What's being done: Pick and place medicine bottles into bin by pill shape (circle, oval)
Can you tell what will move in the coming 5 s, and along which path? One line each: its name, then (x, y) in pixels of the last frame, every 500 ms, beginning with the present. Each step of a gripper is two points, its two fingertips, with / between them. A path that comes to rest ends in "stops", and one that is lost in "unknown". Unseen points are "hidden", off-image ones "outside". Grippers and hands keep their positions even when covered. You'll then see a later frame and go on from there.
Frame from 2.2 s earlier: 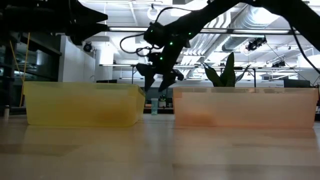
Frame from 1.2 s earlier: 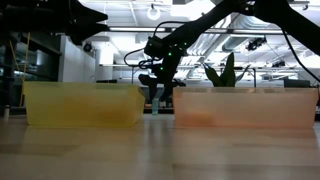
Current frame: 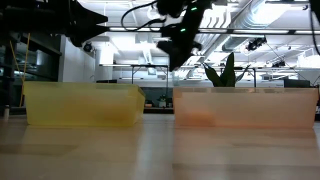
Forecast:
translucent teal medicine bottle: (175, 77) (200, 72) (209, 79) (218, 87) (223, 101) (229, 114) (231, 120) stops
robot's left gripper: (108, 28)/(109, 21) (107, 29)/(110, 22) (107, 29)/(110, 22) (107, 29)/(110, 22) (107, 29)/(110, 23) (102, 18)/(103, 14) (96, 18)/(96, 18) (95, 9)/(95, 9) (92, 4)/(92, 4) (88, 18)/(88, 18) (84, 28)/(84, 28)
robot's right gripper: (170, 70)/(174, 69) (201, 49)/(203, 53) (209, 63)/(208, 67) (209, 68)/(209, 75) (213, 16)/(209, 30) outside/(209, 13) outside/(209, 11) outside/(209, 12) stops

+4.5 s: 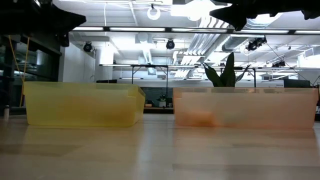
robot's left gripper: (88, 19)/(88, 19) (85, 29)/(85, 29) (87, 45)/(87, 45) (87, 48)/(87, 48) stops
robot's right gripper: outside/(209, 13) outside/(209, 14) (212, 2)/(209, 16) (226, 16)/(224, 20) (239, 35)/(239, 36) (249, 41)/(249, 41) (248, 46)/(248, 46) stops

